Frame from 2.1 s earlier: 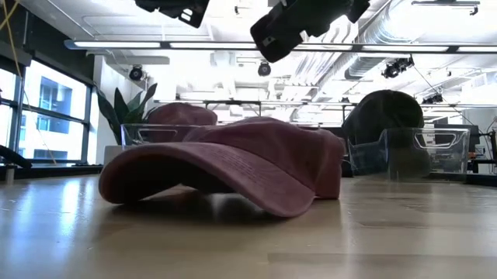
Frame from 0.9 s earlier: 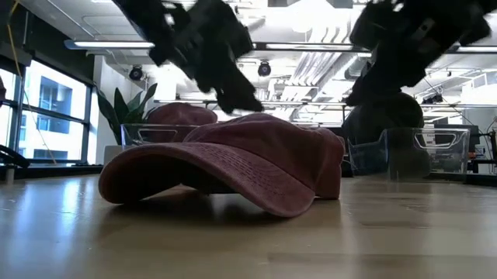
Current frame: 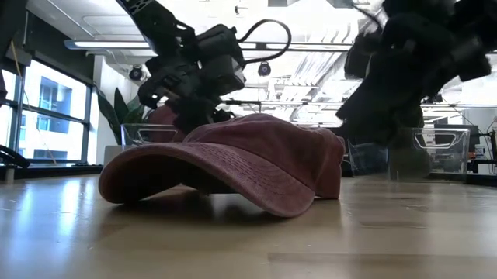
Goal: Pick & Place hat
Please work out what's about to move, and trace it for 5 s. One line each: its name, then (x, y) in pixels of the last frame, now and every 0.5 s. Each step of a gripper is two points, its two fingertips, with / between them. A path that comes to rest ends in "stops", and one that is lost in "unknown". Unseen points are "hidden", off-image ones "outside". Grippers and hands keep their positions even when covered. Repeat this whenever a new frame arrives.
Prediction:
maroon baseball cap: (231, 164) (225, 161) (246, 116) (265, 112) (264, 121) (261, 123) (261, 126) (267, 123) (267, 109) (233, 58) (179, 47)
robot's left gripper: (219, 156)/(219, 156) (225, 99)/(225, 99) (243, 55)/(239, 52) (259, 78)/(230, 59) (249, 52)/(221, 35) (270, 80)/(250, 65) (266, 57)/(240, 37) (281, 46)/(271, 32) (269, 22)/(269, 22) outside outside
robot's right gripper: (338, 114)/(334, 133) (304, 129)/(299, 140) (281, 59)/(280, 60) (282, 60)/(281, 60) (291, 72)/(290, 73) (290, 67)/(290, 67) (300, 81)/(299, 81) (300, 74)/(299, 74) (321, 59)/(312, 65) (339, 61)/(329, 72) (336, 60)/(328, 68)

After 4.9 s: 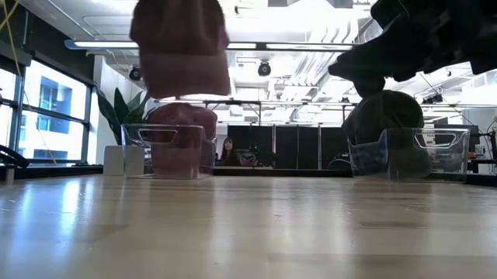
maroon baseball cap: (182, 43) (169, 63) (165, 90) (175, 128) (177, 131) stops
robot's left gripper: outside (172, 29)/(172, 29) (179, 52)/(179, 52) (188, 88)/(187, 88) (185, 85)/(182, 88) (187, 36)/(185, 29) (165, 33)/(164, 33) (151, 38)/(151, 38) (134, 52)/(134, 52) (127, 66)/(127, 66) (127, 69)/(127, 69)
robot's right gripper: (339, 60)/(331, 69) (326, 57)/(320, 65) (320, 53)/(315, 61) (320, 52)/(315, 60) (321, 50)/(316, 58) (324, 31)/(317, 42) (344, 50)/(343, 51) (370, 48)/(369, 49) (390, 41)/(389, 41) (405, 59)/(405, 59) (403, 61)/(403, 61)

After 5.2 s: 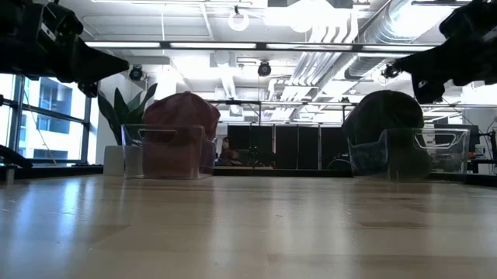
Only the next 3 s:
robot's right gripper: (394, 68)/(394, 68) (398, 72)/(398, 72) (398, 79)/(398, 79) (398, 78)/(398, 78) (400, 62)/(400, 62) stops

